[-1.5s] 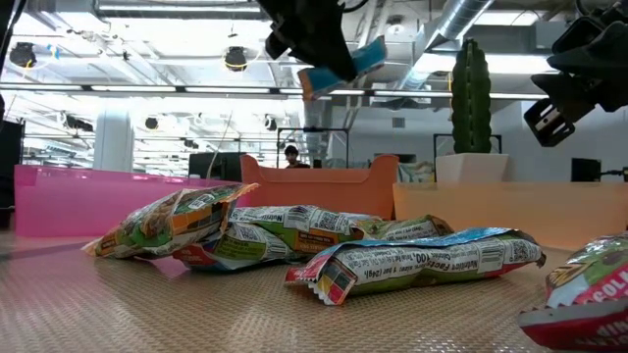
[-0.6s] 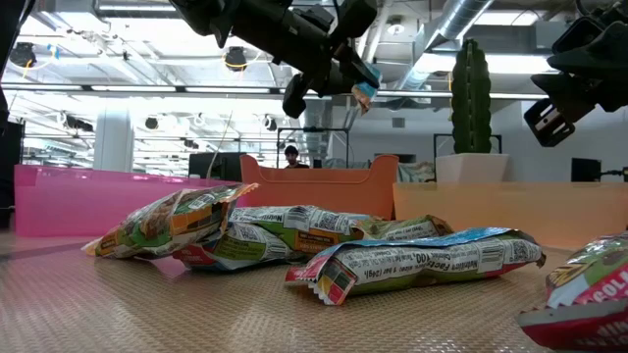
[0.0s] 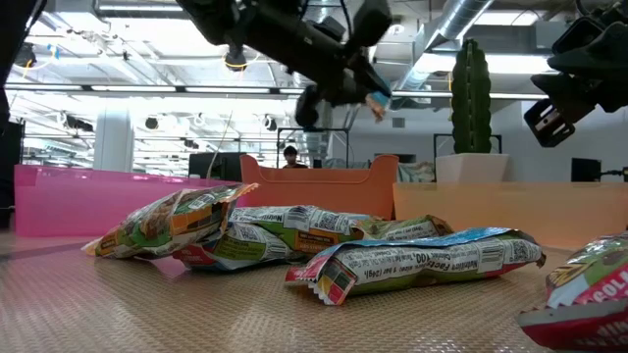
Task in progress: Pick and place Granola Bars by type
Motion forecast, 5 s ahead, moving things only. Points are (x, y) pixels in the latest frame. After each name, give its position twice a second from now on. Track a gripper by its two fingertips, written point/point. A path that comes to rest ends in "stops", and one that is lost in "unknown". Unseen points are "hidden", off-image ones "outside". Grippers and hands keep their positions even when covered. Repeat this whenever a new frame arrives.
blue and orange granola bar: (378, 96) (393, 125) (408, 154) hidden hidden hidden hidden hidden hidden hidden hidden
robot's left gripper: (386, 98)/(389, 95) (429, 138)/(432, 136) (427, 155)/(432, 152) (415, 159)/(432, 149) (419, 157)/(437, 148) (446, 148)/(464, 141) (416, 144)/(426, 145) (359, 171)/(353, 177) (341, 206)/(336, 216) (339, 213)/(331, 223) (334, 223)/(325, 234)

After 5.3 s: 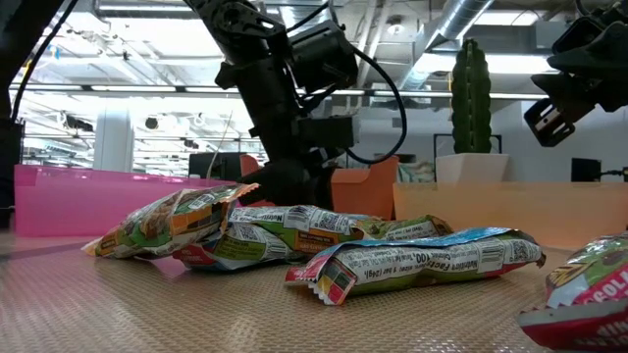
blue and orange granola bar: (341, 224) (343, 213) (391, 154) (426, 91) (434, 96) (434, 125) (434, 149) hidden hidden hidden hidden
robot's left gripper: (333, 228)/(324, 239) (331, 232)/(331, 233) (386, 171)/(387, 172) (430, 94)/(432, 93) (424, 93)/(425, 93) (433, 130)/(435, 130) (434, 160)/(436, 160) (428, 163)/(433, 162) (422, 164)/(435, 160) (451, 132)/(464, 130) (450, 118)/(461, 116)

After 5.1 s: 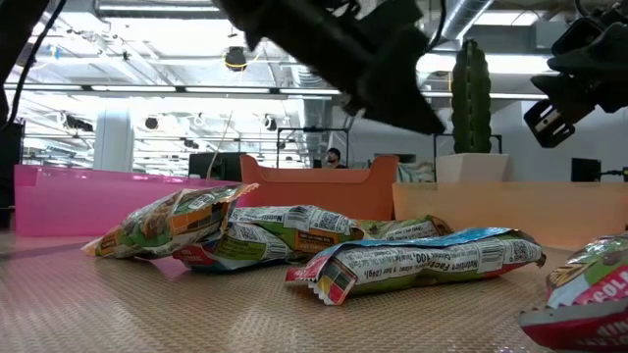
green and orange granola bar: (391, 233) (391, 233) (391, 233) (391, 233) (392, 234) (394, 234) (401, 224) (425, 189) (449, 141) (450, 104) (432, 111)
robot's left gripper: (436, 128)/(445, 128) (395, 170)/(397, 174) (398, 167)/(390, 179) (375, 196)/(354, 216) (384, 226)/(360, 251) (372, 241)/(356, 255) (373, 237)/(367, 243) (395, 203)/(392, 207) (436, 153)/(437, 153) (444, 115)/(446, 114) (428, 119)/(429, 118)

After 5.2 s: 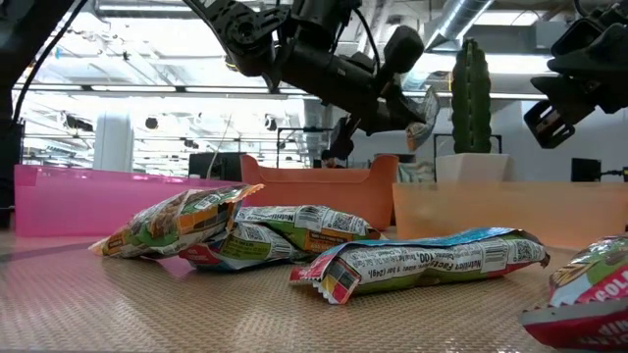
green and orange granola bar: (423, 120) (402, 146) hidden hidden hidden hidden hidden hidden hidden hidden hidden
robot's left gripper: (423, 123)/(425, 121) (400, 151)/(402, 149) (404, 142)/(412, 136) (410, 138)/(422, 131) (443, 115)/(455, 111) (459, 110)/(466, 112) (439, 144)/(447, 139) (430, 138)/(447, 113) (395, 120)/(409, 89) (474, 156)/(511, 148) (441, 220)/(477, 230)

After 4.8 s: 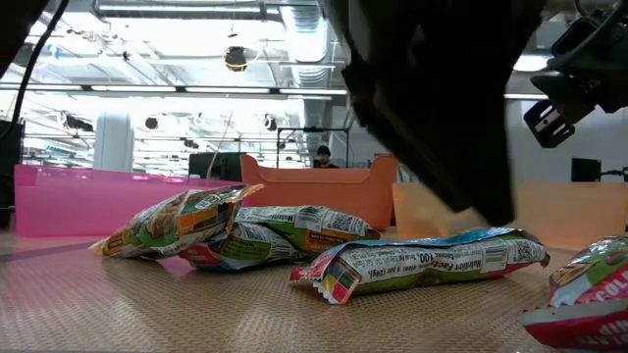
blue, green and red granola bar: (422, 263) (422, 263) (422, 263) (422, 263) (422, 263) (421, 259) (437, 240) (459, 191) (472, 114) (423, 117) (379, 141)
robot's left gripper: (468, 206)/(503, 218) (433, 233)/(484, 233) (420, 230)/(467, 236) (419, 231)/(467, 237) (436, 272)/(491, 290) (438, 274)/(484, 291) (455, 278)/(470, 283) (524, 175)/(532, 174) (501, 107)/(507, 106) (452, 140)/(456, 139) (383, 148)/(384, 149)

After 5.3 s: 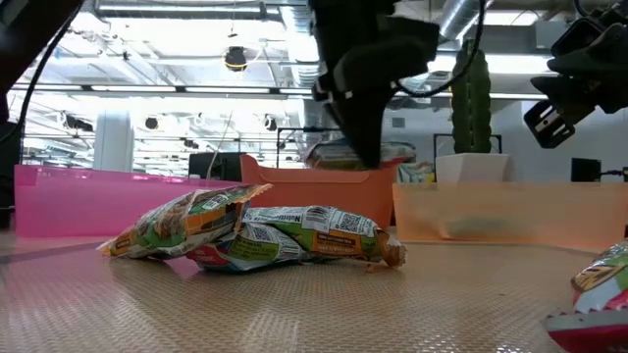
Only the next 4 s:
blue, green and red granola bar: (360, 156) (276, 151) (204, 146) (178, 155) (173, 166) (173, 174) (176, 183) hidden hidden
robot's left gripper: (371, 165)/(373, 166) (292, 161)/(294, 161) (219, 153)/(221, 153) (192, 160)/(194, 160) (184, 169)/(187, 168) (184, 171)/(186, 170) (180, 171)/(190, 168) (184, 165)/(196, 161) (230, 118)/(235, 114)

